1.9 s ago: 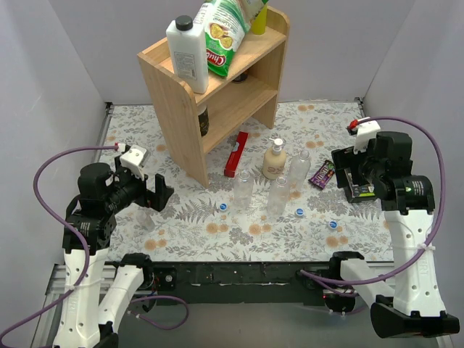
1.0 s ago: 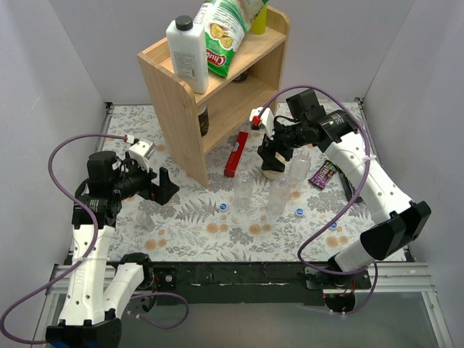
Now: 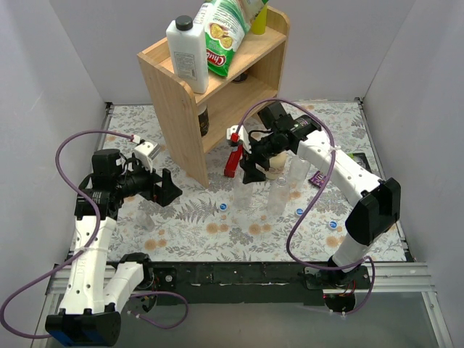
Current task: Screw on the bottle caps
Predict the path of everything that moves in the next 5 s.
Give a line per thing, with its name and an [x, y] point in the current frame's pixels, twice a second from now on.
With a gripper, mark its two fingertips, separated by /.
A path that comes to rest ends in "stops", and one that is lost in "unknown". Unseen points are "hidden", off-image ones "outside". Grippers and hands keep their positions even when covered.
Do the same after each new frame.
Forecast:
clear plastic bottle: [243, 190] [230, 184] [224, 183] [224, 178] [223, 176] [211, 174] [171, 169] [140, 168] [134, 167] [135, 166] [146, 166]
robot's left gripper: [162, 179]/[182, 191] [176, 179]/[191, 197] [211, 178]/[219, 201] [228, 180]/[229, 206] [229, 186]/[229, 207] [229, 190]/[230, 202] [186, 176]/[194, 189] [143, 176]/[157, 180] [145, 179]/[159, 183] [147, 178]/[160, 182] [156, 178]/[168, 184]
robot's right gripper: [243, 182]/[242, 165] [232, 172]/[232, 166] [235, 163]/[234, 155] [234, 166]/[232, 158] [234, 166]/[232, 158] [233, 167]/[231, 155] [240, 168]/[238, 145] [231, 214]/[226, 201] [230, 216]/[224, 205] [225, 211]/[220, 202] [228, 210]/[225, 204]

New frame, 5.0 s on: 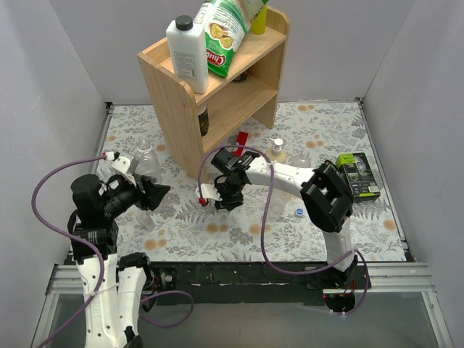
clear plastic bottle: [146, 166] [190, 186] [207, 198] [212, 203] [212, 204] [211, 204] [208, 201] stops
blue and white bottle cap: hidden [248, 154] hidden hidden hidden hidden hidden [214, 185] stops
robot's left gripper: [157, 179]/[169, 185] [197, 194]/[200, 207] [213, 203]/[214, 216] [218, 204]/[218, 218] [217, 206]/[217, 221] [217, 205]/[218, 219] [212, 196]/[217, 210] [209, 195]/[215, 207] [207, 195]/[213, 207] [208, 199]/[214, 211] [209, 200]/[215, 212]
robot's right gripper: [229, 209]/[226, 202] [247, 159]/[244, 148] [238, 196]/[233, 187] [229, 199]/[224, 190] [228, 200]/[223, 190] [226, 202]/[220, 193] [216, 197]/[213, 187] [215, 188]/[216, 180] stops

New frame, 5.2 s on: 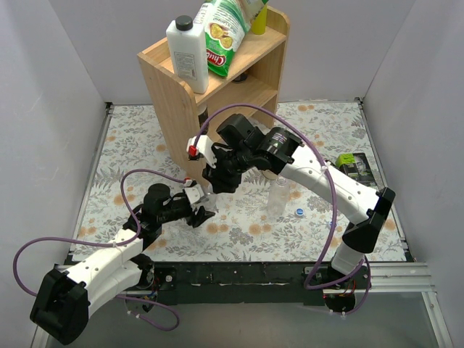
clear plastic bottle: [208, 201] [208, 203] [211, 206] [214, 210] [213, 211] [213, 210] [213, 209] [211, 202] stops
blue and white bottle cap: [212, 187] hidden hidden [226, 199] hidden hidden hidden [219, 190] [215, 181] [215, 180] [218, 184]
robot's left gripper: [209, 200]/[215, 212] [212, 198]/[217, 210] [216, 206]/[219, 219] [217, 215]/[217, 229] [216, 216]/[216, 229] [217, 215]/[216, 228] [215, 216]/[215, 229] [210, 204]/[214, 217] [207, 200]/[213, 211] [207, 201]/[214, 212] [212, 204]/[217, 215]
robot's right gripper: [214, 192]/[215, 181] [214, 205]/[216, 181] [232, 208]/[230, 181] [239, 207]/[229, 184] [236, 217]/[223, 199] [233, 211]/[223, 200] [230, 209]/[223, 202] [221, 192]/[220, 184] [217, 183]/[219, 177] [217, 182]/[219, 176] [218, 183]/[221, 163]

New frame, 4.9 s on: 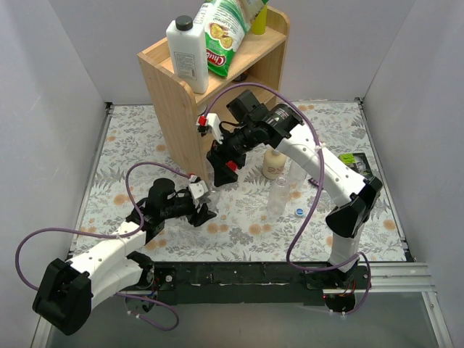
clear plastic bottle: [210, 197] [214, 202] [216, 205] [215, 204] [210, 195] [217, 201] [217, 204] [215, 200] [213, 190] [217, 204] [215, 199]
blue and white bottle cap: [216, 183] [224, 188] [227, 193] [225, 193] [218, 180] [230, 188] hidden [226, 190] [221, 173] hidden hidden
robot's left gripper: [211, 202]/[216, 214] [218, 209]/[221, 222] [219, 213]/[220, 225] [218, 214]/[218, 227] [209, 202]/[215, 213] [216, 209]/[218, 222] [218, 215]/[217, 227] [215, 205]/[217, 217] [215, 198]/[219, 210] [217, 213]/[216, 225] [217, 210]/[217, 223]
robot's right gripper: [215, 184]/[220, 165] [239, 198]/[233, 170] [232, 207]/[219, 186] [229, 201]/[224, 195] [217, 182]/[218, 177] [238, 194]/[233, 172] [239, 206]/[228, 187] [227, 190]/[225, 182] [230, 184]/[228, 161] [237, 208]/[225, 190] [231, 196]/[228, 191]

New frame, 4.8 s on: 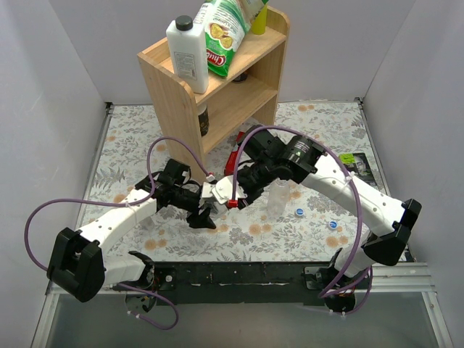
clear plastic bottle: [216, 204] [214, 194] [214, 190] [216, 193] [217, 189] [217, 187] [218, 183] [217, 177] [215, 181] [219, 194] [219, 189]
blue and white bottle cap: hidden [219, 173] [221, 175] [225, 178] [225, 172] [226, 170] [226, 166] [224, 161] [223, 165] [227, 178] [226, 172]
robot's left gripper: [217, 214]/[216, 226] [212, 200]/[217, 211] [218, 200]/[221, 213] [221, 203]/[223, 216] [221, 197]/[225, 209] [218, 190]/[223, 203] [223, 198]/[224, 212] [218, 181]/[226, 191] [217, 198]/[219, 211] [221, 205]/[222, 218] [223, 201]/[224, 214]
robot's right gripper: [234, 202]/[227, 193] [220, 182]/[221, 176] [230, 184]/[227, 162] [225, 188]/[219, 169] [221, 179]/[220, 170] [225, 171]/[223, 157] [227, 174]/[224, 167] [223, 150]/[226, 146] [232, 166]/[229, 146] [229, 183]/[220, 163] [226, 179]/[221, 167]

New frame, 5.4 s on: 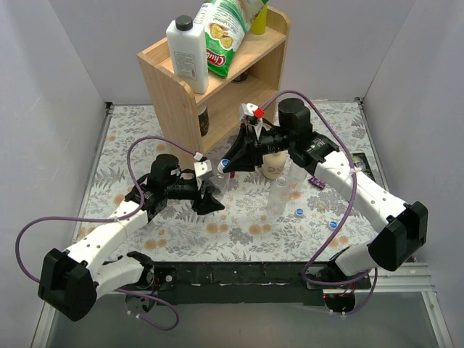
clear plastic bottle: [218, 183] [214, 173] [211, 181] [206, 186] [208, 191] stops
blue and white bottle cap: [225, 164] [220, 153] [216, 162] [206, 166] [205, 171] [205, 173] [204, 173] hidden hidden hidden hidden
robot's left gripper: [222, 195]/[225, 206] [218, 188]/[224, 197] [190, 189]/[206, 210] [159, 210]/[175, 231] [154, 209]/[172, 229] [157, 209]/[175, 229] [158, 210]/[176, 229] [159, 210]/[177, 229] [160, 210]/[178, 230] [163, 211]/[180, 231] [184, 194]/[196, 220]
robot's right gripper: [222, 168]/[221, 161] [219, 156]/[220, 150] [218, 165]/[219, 158] [203, 164]/[203, 157] [204, 177]/[205, 170] [205, 178]/[205, 171] [203, 177]/[203, 170] [203, 180]/[204, 168] [202, 182]/[204, 166] [198, 171]/[201, 150] [279, 162]/[292, 142]

